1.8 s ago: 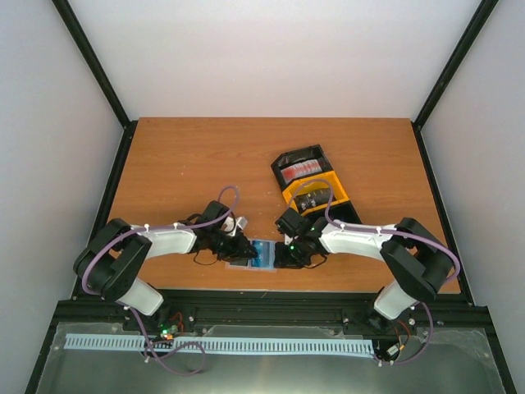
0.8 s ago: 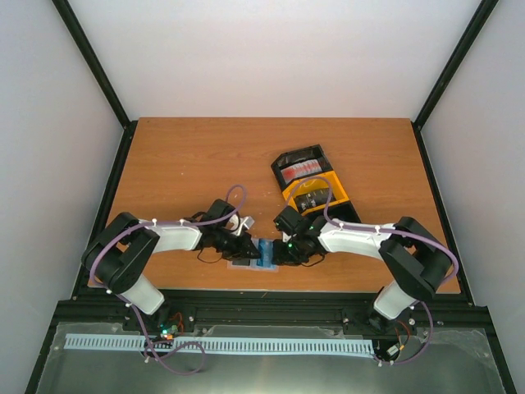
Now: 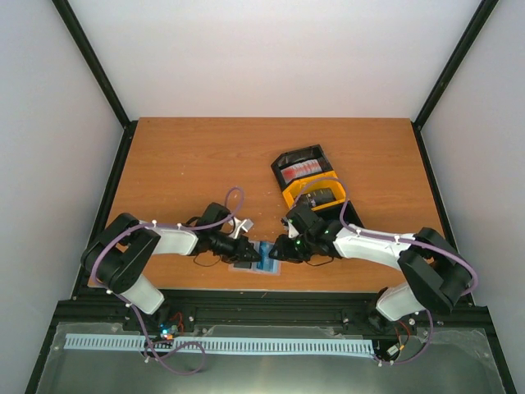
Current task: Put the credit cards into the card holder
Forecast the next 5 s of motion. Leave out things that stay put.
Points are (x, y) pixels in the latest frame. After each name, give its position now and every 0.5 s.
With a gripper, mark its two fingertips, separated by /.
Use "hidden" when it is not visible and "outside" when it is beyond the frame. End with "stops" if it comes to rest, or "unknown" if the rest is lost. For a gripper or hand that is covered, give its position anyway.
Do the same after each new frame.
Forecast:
clear plastic card holder: (255, 257) (257, 257) (258, 257) (258, 257) (257, 258) (256, 258) (256, 257) (256, 255) (265, 250) (269, 247) (271, 247)
blue credit card: (265, 256) (265, 255) (264, 256) (263, 256) (260, 256) (258, 256) (258, 255) (259, 253) (267, 247) stops
robot's left gripper: (260, 258)/(260, 258) (260, 257)/(260, 257) (259, 258)/(260, 258) (258, 261)/(259, 260) (253, 261)/(260, 258) (253, 261)/(260, 258) (252, 261)/(260, 258) (245, 256)/(257, 253) (239, 245)/(254, 241) (237, 250)/(249, 246) (236, 248)/(247, 244)
robot's right gripper: (270, 255)/(277, 256) (269, 255)/(276, 257) (265, 257)/(272, 259) (264, 257)/(271, 259) (262, 255)/(268, 257) (260, 257)/(265, 259) (259, 256)/(260, 256) (264, 256)/(264, 256) (271, 249)/(271, 249) (267, 245)/(268, 246) (273, 245)/(274, 246)

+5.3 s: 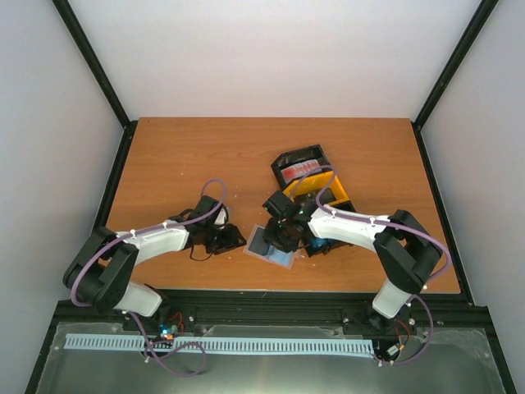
black and yellow card bin: (316, 200) (316, 200) (316, 200) (316, 200) (316, 200) (316, 200) (319, 203) (338, 215) stops
red and white credit card: (301, 171) (301, 171) (301, 171) (301, 171) (301, 171) (301, 171) (301, 171) hidden (317, 188) stops
robot's left gripper: (234, 246)/(245, 242) (225, 242)/(241, 236) (225, 229)/(243, 223) (223, 205)/(244, 199) (240, 194)/(256, 188) (238, 185)/(255, 179) (235, 190)/(251, 184) (234, 197)/(251, 191) (243, 192)/(258, 185) (265, 196)/(278, 189) (276, 202)/(287, 196)
robot's right gripper: (265, 241)/(275, 246) (247, 235)/(258, 240) (274, 197)/(288, 200) (301, 181)/(318, 182) (287, 160)/(304, 160) (273, 172)/(288, 171) (273, 185)/(287, 184) (293, 204)/(307, 202) (300, 177)/(315, 176) (303, 193)/(316, 190) (303, 195)/(314, 192)

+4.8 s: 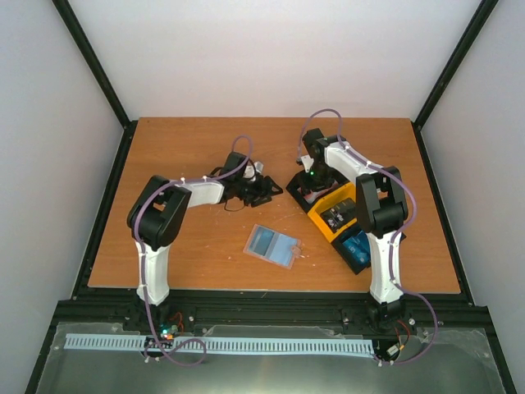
red and white credit card: (317, 188) (315, 190) (314, 190) (314, 190) (314, 190) (314, 190) (313, 188) (312, 185) (310, 178) (307, 159) (302, 146)
robot's left gripper: (272, 199)/(283, 192) (281, 204)/(290, 199) (286, 201)/(293, 196) (287, 199)/(294, 195) (287, 199)/(294, 195) (287, 199)/(294, 195) (287, 199)/(294, 195) (287, 199)/(294, 195) (285, 194)/(296, 189) (287, 166)/(302, 164) (289, 158)/(297, 152)
robot's right gripper: (303, 195)/(315, 192) (303, 195)/(312, 193) (303, 194)/(310, 193) (300, 193)/(308, 192) (298, 195)/(306, 195) (297, 199)/(304, 199) (297, 198)/(303, 198) (303, 191)/(303, 191) (308, 176)/(309, 176) (311, 154)/(311, 154) (303, 145)/(303, 145)

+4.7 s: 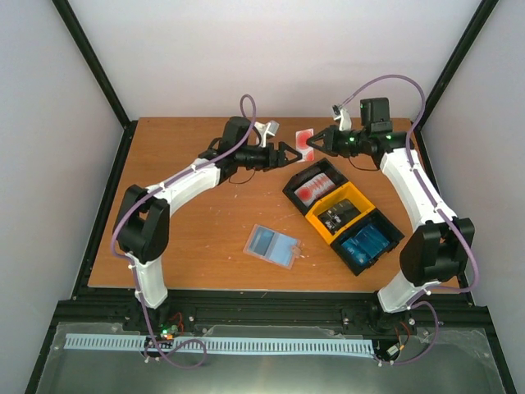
red and white credit card: (305, 145) (299, 147) (297, 147) (290, 140) (287, 132) (286, 126) (282, 124) (282, 126) (284, 129) (287, 132) (286, 138)
red and white credit card: hidden hidden hidden hidden hidden hidden hidden hidden hidden (288, 132) (299, 128)
robot's left gripper: (287, 160)/(300, 156) (292, 155)/(296, 150) (294, 151)/(295, 150) (287, 144)/(287, 144) (286, 135)/(286, 135) (285, 131)/(285, 131) (282, 129)/(281, 129) (281, 131)/(280, 131) (280, 131)/(280, 130) (284, 135)/(284, 134) (281, 145)/(281, 145)
robot's right gripper: (308, 143)/(308, 143) (302, 145)/(302, 145) (301, 144)/(301, 144) (300, 136)/(303, 140) (300, 141)/(301, 143) (299, 142)/(300, 143) (294, 135)/(294, 137) (284, 132)/(286, 134) (284, 131)/(285, 131) (292, 133)/(292, 133) (311, 122)/(311, 122)

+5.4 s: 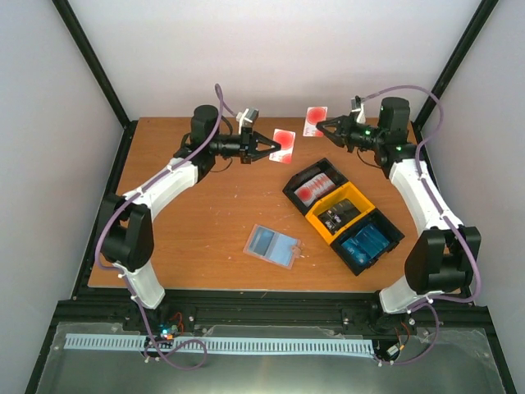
red and white credit card: (282, 146) (269, 153) (264, 157) (257, 178) (259, 216) (263, 229) (266, 238) (266, 243) (266, 247) stops
red and white credit card: (315, 121) (318, 171) (315, 186) stops
robot's left gripper: (278, 147)/(279, 147) (265, 156)/(266, 155) (261, 156)/(262, 156) (255, 179)/(256, 179) (259, 224)/(259, 223) (262, 234)/(262, 234) (264, 240)/(264, 240) (266, 242)/(266, 242) (263, 250)/(263, 250) (265, 248)/(266, 248) (268, 248)/(268, 248)
robot's right gripper: (318, 126)/(318, 126) (322, 179)/(323, 179) (306, 187)/(309, 187) (303, 179)/(315, 179) (278, 225)/(288, 228) (277, 253)/(281, 254) stops

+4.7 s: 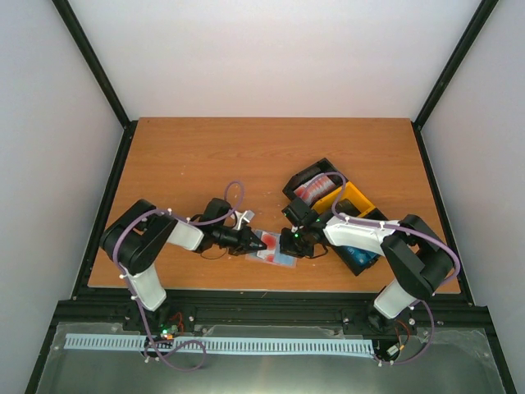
clear plastic card holder: (273, 249) (273, 249) (273, 249) (272, 248) (271, 247) (268, 247) (267, 246) (267, 246) (267, 246) (264, 245) (262, 244)
blue credit card: (262, 245) (262, 245) (261, 245) (261, 245) (259, 243) (258, 243) (257, 242) (257, 242) (257, 242) (253, 242) (252, 240)
robot's left gripper: (266, 248)/(266, 248) (268, 249)/(269, 248) (269, 249)/(269, 248) (271, 248)/(271, 248) (275, 247)/(276, 247) (271, 246)/(278, 245) (267, 246)/(278, 244) (274, 246)/(285, 246) (276, 245)/(290, 245) (266, 243)/(288, 243) (262, 233)/(287, 234)
robot's right gripper: (281, 251)/(285, 252) (281, 251)/(286, 252) (291, 257)/(298, 259) (291, 258)/(296, 260) (289, 258)/(294, 259) (288, 257)/(293, 259) (287, 257)/(292, 258) (287, 257)/(291, 258) (287, 256)/(292, 258) (287, 256)/(292, 258) (289, 252)/(295, 253)

